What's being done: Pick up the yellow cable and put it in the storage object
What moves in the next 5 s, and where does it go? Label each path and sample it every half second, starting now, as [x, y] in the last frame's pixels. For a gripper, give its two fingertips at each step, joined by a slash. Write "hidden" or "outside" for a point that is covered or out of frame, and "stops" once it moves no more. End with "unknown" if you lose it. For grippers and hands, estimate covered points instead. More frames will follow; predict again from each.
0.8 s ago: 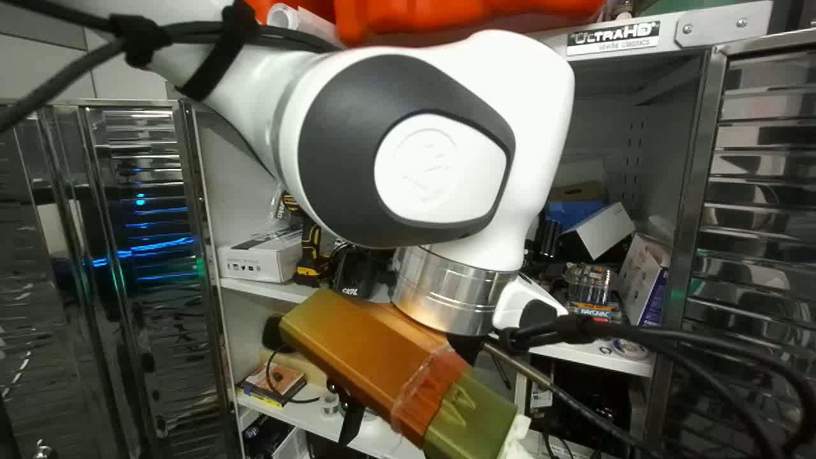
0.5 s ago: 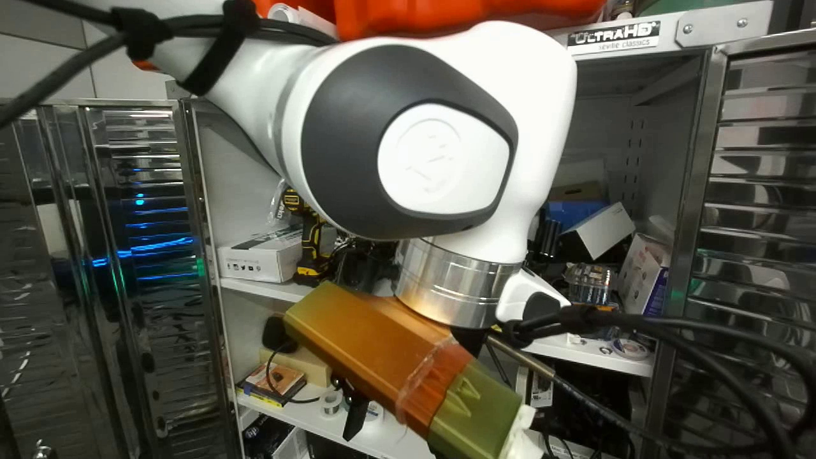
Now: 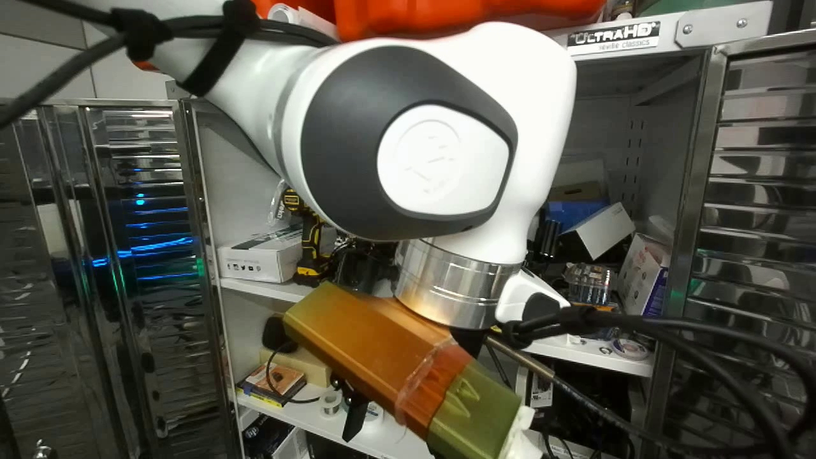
coiled yellow cable: hidden hidden hidden hidden [460, 314] [450, 316] [449, 319] [444, 329] [430, 331] [431, 315] [441, 274]
gripper: outside/[353, 437] [460, 445]/[388, 393] [495, 377]/[434, 343] [506, 353]/[454, 325] [503, 342]/[455, 318] [497, 340]/[473, 329] [491, 335]/[481, 331] [498, 339]/[487, 336] [474, 346]/[463, 343] [485, 322]/[473, 320] [494, 271]/[482, 271]

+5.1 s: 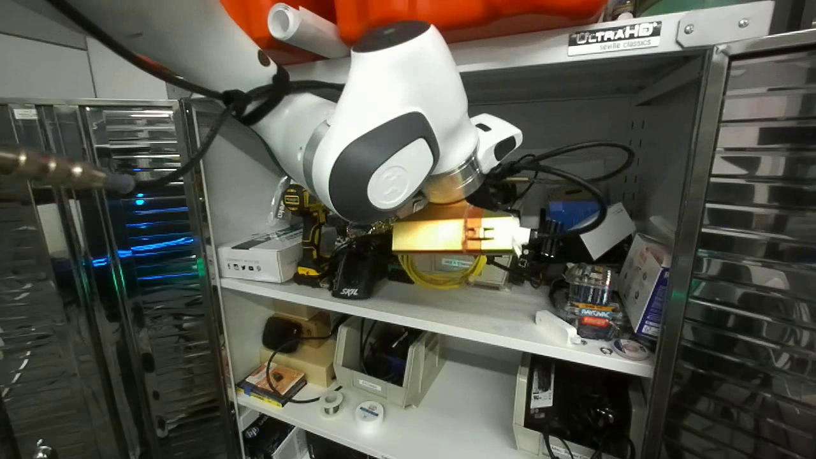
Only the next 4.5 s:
coiled yellow cable: [442, 260] [447, 222] [455, 226] hidden hidden hidden hidden [460, 229] hidden hidden
gripper: [491, 256]/[480, 256] [491, 209]/[481, 208] [498, 215]/[490, 215] [499, 198]/[491, 197] [511, 201]/[503, 202] [517, 202]/[491, 207] [506, 199]/[467, 203] [489, 209]/[449, 209] [484, 241]/[439, 235] [463, 280]/[410, 263]

